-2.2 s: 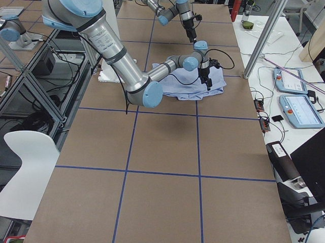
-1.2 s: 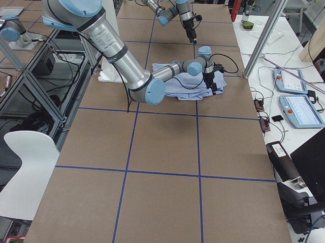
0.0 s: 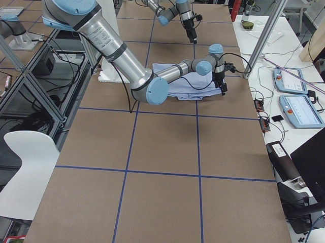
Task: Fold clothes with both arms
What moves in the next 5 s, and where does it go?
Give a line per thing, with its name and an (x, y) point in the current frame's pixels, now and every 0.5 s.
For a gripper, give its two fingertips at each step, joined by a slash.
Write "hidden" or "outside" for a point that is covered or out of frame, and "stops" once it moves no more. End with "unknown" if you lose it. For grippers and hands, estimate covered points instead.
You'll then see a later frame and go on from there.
robot's right gripper: (217, 88)/(223, 95) (211, 83)/(216, 90) (208, 88)/(213, 95) (210, 94)/(215, 101) (211, 96)/(217, 104) (208, 89)/(213, 98) (198, 86)/(202, 95) (193, 91)/(197, 100) (192, 94)/(195, 103) (191, 96)/(194, 105) (191, 97)/(194, 106)

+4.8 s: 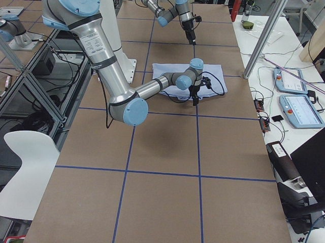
robot's left gripper: (191, 45)/(194, 46) (191, 45)/(194, 46) (178, 52)/(181, 53) (165, 57)/(168, 60) (157, 61)/(160, 65) (155, 63)/(157, 67) (156, 64)/(158, 67) stops
robot's right gripper: (191, 96)/(194, 105) (190, 95)/(193, 104) (183, 85)/(185, 95) (175, 78)/(175, 88) (170, 74)/(170, 84) stops

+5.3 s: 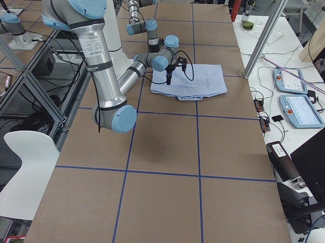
robot's right gripper: (169, 74)/(168, 84) (166, 72)/(164, 82) (160, 72)/(156, 81) (159, 76)/(153, 84) (157, 80)/(152, 88) (156, 82)/(150, 89) (155, 83)/(150, 90) (155, 84)/(150, 91) (155, 84)/(150, 91) (155, 86)/(151, 90) (154, 87)/(154, 88)

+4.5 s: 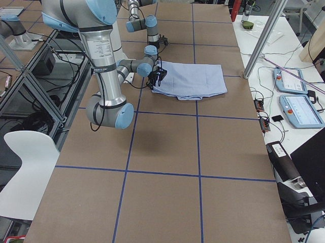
light blue shirt: (188, 80) (189, 80) (188, 80) (185, 78) (179, 77) (176, 76) (172, 75) (170, 74) (172, 74) (174, 74) (175, 74)
robot's left gripper: (157, 64)/(157, 64) (157, 64)/(157, 64) (157, 63)/(157, 63) (155, 60)/(155, 60) (150, 52)/(150, 52) (142, 43)/(142, 43) (140, 40)/(140, 40) (150, 43)/(150, 43) (163, 45)/(163, 45) (171, 50)/(171, 50) (176, 52)/(176, 52)
robot's right gripper: (155, 86)/(151, 90) (154, 87)/(154, 88) (154, 85)/(154, 86) (150, 79)/(150, 79) (146, 68)/(145, 69) (141, 60)/(141, 60) (145, 59)/(145, 59) (158, 62)/(158, 62) (167, 64)/(166, 64) (173, 66)/(173, 66) (182, 69)/(181, 70)

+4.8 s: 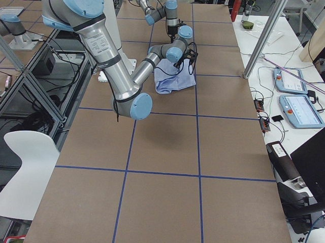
robot's left gripper: (174, 52)/(174, 52) (178, 54)/(178, 54) (180, 56)/(180, 56) (182, 57)/(182, 57) (185, 56)/(186, 57) (192, 47)/(194, 50) (197, 39)/(199, 42) (198, 36)/(200, 39) (198, 36)/(200, 39) (198, 36)/(200, 39) (200, 32)/(201, 35)
robot's right gripper: (178, 68)/(178, 68) (184, 70)/(184, 71) (188, 73)/(188, 73) (191, 74)/(191, 74) (194, 72)/(192, 75) (195, 63)/(191, 72) (183, 63)/(181, 72) (181, 65)/(182, 73) (189, 64)/(191, 71) (198, 61)/(200, 68) (208, 55)/(209, 63)

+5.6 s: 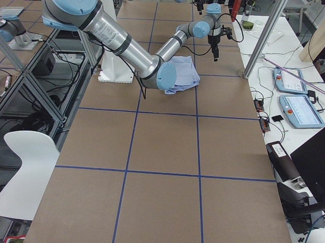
robot's left gripper: (202, 10)/(201, 15) outside/(195, 0) outside outside outside outside outside stops
robot's right gripper: (213, 54)/(216, 62) (211, 75)/(216, 86) (198, 106)/(201, 119) (186, 125)/(186, 140) (181, 132)/(180, 147) (180, 137)/(178, 152) (179, 141)/(176, 157) (175, 145)/(172, 163) (170, 149)/(167, 167) (167, 153)/(165, 171) (167, 157)/(164, 175)

